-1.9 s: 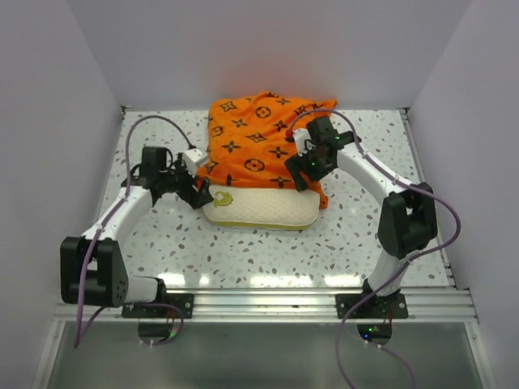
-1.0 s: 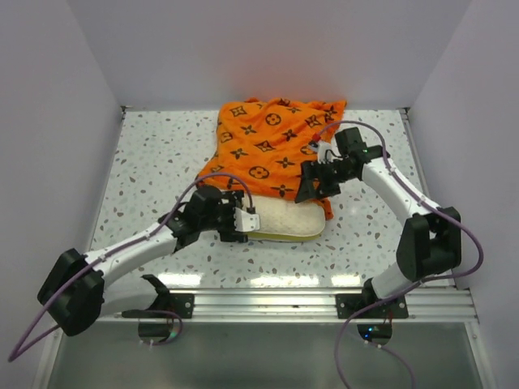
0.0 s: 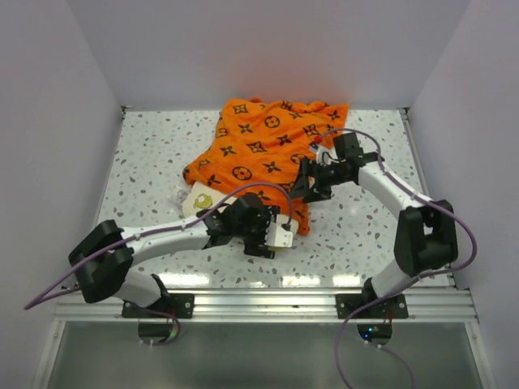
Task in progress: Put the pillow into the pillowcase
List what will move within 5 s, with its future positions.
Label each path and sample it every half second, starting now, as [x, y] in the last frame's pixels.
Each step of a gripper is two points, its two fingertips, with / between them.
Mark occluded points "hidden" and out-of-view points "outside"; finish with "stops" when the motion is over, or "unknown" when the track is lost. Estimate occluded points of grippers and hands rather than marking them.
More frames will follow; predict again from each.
white pillow with yellow band: [251, 195] [252, 182] [254, 168] [257, 155] [269, 174] [262, 147] [265, 164] [272, 183] [274, 203] [275, 215] [282, 212]
orange patterned pillowcase: [263, 154] [264, 149] [268, 146] [276, 146] [301, 153] [291, 150] [299, 163] [315, 176] [321, 184] [324, 188] [329, 186]
robot's left gripper: [271, 218]/[267, 247] [269, 209]/[269, 210] [266, 197]/[266, 197] [265, 135]/[265, 135] [278, 178]/[278, 178] [273, 154]/[274, 155] [265, 124]/[266, 124] [284, 181]/[286, 182] [236, 169]/[244, 184] [179, 170]/[196, 172] [175, 180]/[193, 180]
robot's right gripper: [288, 197]/[302, 201] [303, 215]/[321, 219] [287, 202]/[300, 202] [285, 163]/[286, 163] [292, 202]/[293, 202] [288, 193]/[288, 192] [287, 202]/[287, 202] [290, 222]/[291, 222] [290, 200]/[300, 184] [219, 223]/[229, 198] [232, 221]/[233, 221]

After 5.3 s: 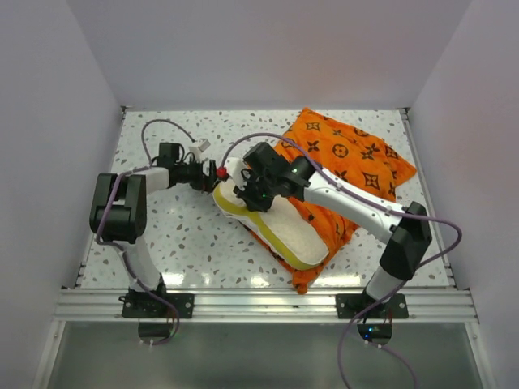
white pillow with yellow band: [287, 209] [290, 187] [287, 171] [283, 178] [285, 184] [281, 177] [273, 166] [264, 154] [265, 147] [268, 141] [270, 139]
orange patterned pillowcase: [332, 185] [314, 175] [299, 165] [299, 162] [302, 162] [299, 162] [295, 162] [291, 160] [293, 157] [295, 153] [296, 152]
robot's left gripper: [215, 184]/[228, 188] [231, 173]/[231, 173] [205, 184]/[205, 184] [200, 186]/[200, 186] [195, 181]/[200, 183] [194, 182]/[201, 185] [199, 170]/[210, 175] [230, 162]/[242, 161] [217, 163]/[227, 161] [241, 165]/[253, 161] [242, 156]/[247, 155]
robot's right gripper: [250, 207]/[250, 207] [268, 204]/[268, 203] [254, 202]/[254, 201] [259, 182]/[259, 181] [246, 204]/[260, 184] [251, 198]/[253, 194] [233, 157]/[235, 157] [228, 136]/[229, 138] [232, 126]/[233, 128] [236, 118]/[237, 120] [243, 110]/[243, 112]

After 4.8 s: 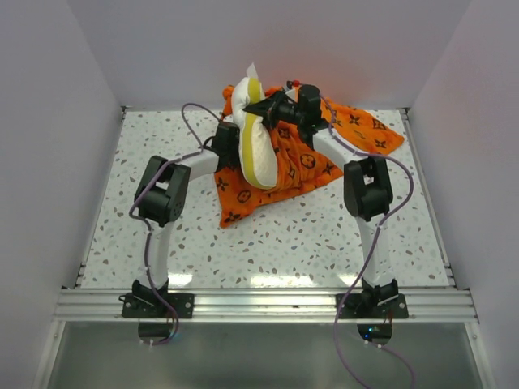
white pillow with yellow band: [269, 138] [271, 141] [271, 152] [270, 159] [272, 158] [272, 157] [272, 157] [273, 155] [272, 153] [268, 158] [266, 157]
robot's left gripper: [244, 158]/[256, 155] [234, 160]/[234, 160] [202, 166]/[202, 166] [213, 172]/[221, 173] [225, 155]/[243, 157] [225, 158]/[242, 158] [219, 161]/[238, 162] [228, 165]/[241, 165] [227, 183]/[227, 183] [239, 176]/[239, 176] [243, 173]/[243, 173]
robot's right gripper: [243, 111]/[243, 113] [248, 115]/[249, 117] [257, 135]/[258, 137] [256, 146]/[257, 147] [256, 143]/[257, 144] [258, 141]/[258, 143] [257, 140]/[258, 142] [259, 138]/[259, 140] [248, 129]/[249, 130] [245, 146]/[257, 153] [256, 190]/[271, 178]

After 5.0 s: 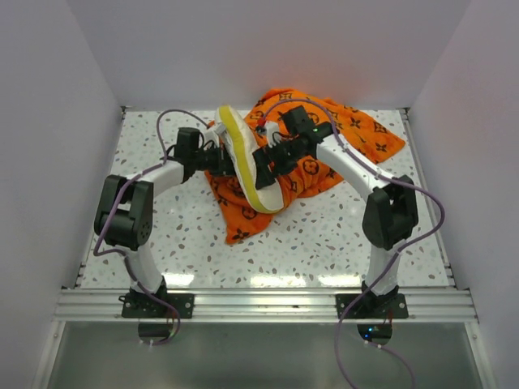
white pillow with yellow band: [266, 157] [264, 159] [262, 160] [253, 149] [251, 147] [252, 151] [251, 152] [256, 157] [262, 163] [269, 168] [269, 169]
robot's left gripper: [243, 173]/[243, 173] [243, 174]/[243, 174] [242, 177]/[242, 177] [239, 183]/[239, 183] [237, 178]/[237, 178] [238, 164]/[238, 164] [243, 163]/[243, 163] [203, 154]/[214, 154] [216, 141]/[218, 140] [224, 145]/[225, 145] [227, 147]/[228, 147]
robot's right gripper: [257, 187]/[272, 176] [249, 201]/[261, 188] [251, 196]/[254, 194] [250, 153]/[252, 153] [232, 154]/[234, 153] [241, 152]/[243, 152] [242, 172]/[243, 171] [252, 178]/[253, 178] [255, 184]/[274, 176] [223, 152]/[243, 140] [227, 163]/[238, 151]

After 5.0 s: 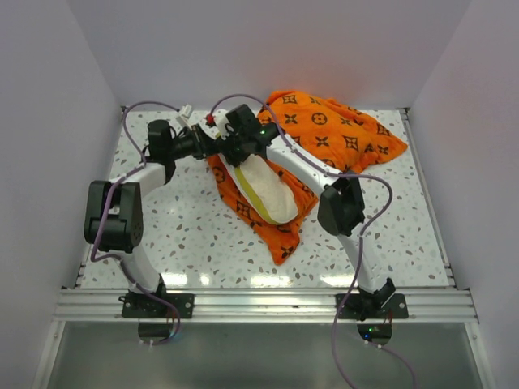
white pillow with yellow band: [269, 169] [273, 164] [277, 158] [279, 156] [280, 155] [279, 162] [276, 178] [278, 181] stops
robot's left gripper: [227, 147]/[228, 147] [208, 138]/[219, 138] [236, 158]/[246, 158] [232, 161]/[250, 161] [232, 151]/[236, 151] [217, 150]/[217, 150] [220, 155]/[220, 155] [227, 148]/[227, 148] [230, 145]/[234, 146] [221, 162]/[234, 165] [221, 168]/[232, 171]
robot's right gripper: [229, 161]/[237, 153] [246, 145]/[247, 145] [246, 137]/[247, 138] [250, 133]/[251, 135] [254, 129]/[255, 131] [256, 138]/[258, 139] [241, 182]/[242, 181] [247, 184]/[248, 184] [243, 182]/[244, 181] stops

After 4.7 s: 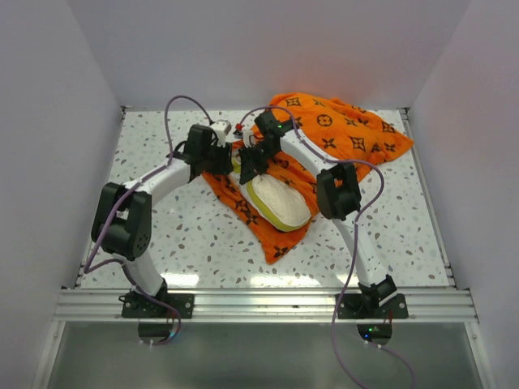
white pillow with yellow band: [281, 183] [281, 183] [281, 183] [281, 183] [281, 183] [279, 183] [277, 183] [276, 183] [276, 182] [276, 175] [276, 167]
robot's left gripper: [221, 167]/[231, 169] [219, 171]/[231, 174] [219, 180]/[232, 184] [221, 190]/[235, 193] [226, 183]/[235, 184] [224, 184]/[229, 185] [222, 187]/[225, 188] [214, 191]/[216, 191] [217, 184]/[217, 184] [212, 177]/[212, 177] [219, 165]/[224, 165]
robot's right gripper: [242, 183]/[244, 183] [242, 184]/[244, 183] [242, 184]/[244, 184] [242, 184]/[244, 184] [242, 184]/[244, 184] [240, 184]/[242, 184] [239, 185]/[241, 184] [239, 184]/[241, 184] [239, 183]/[240, 183] [237, 158]/[237, 159] [240, 150]/[240, 152]

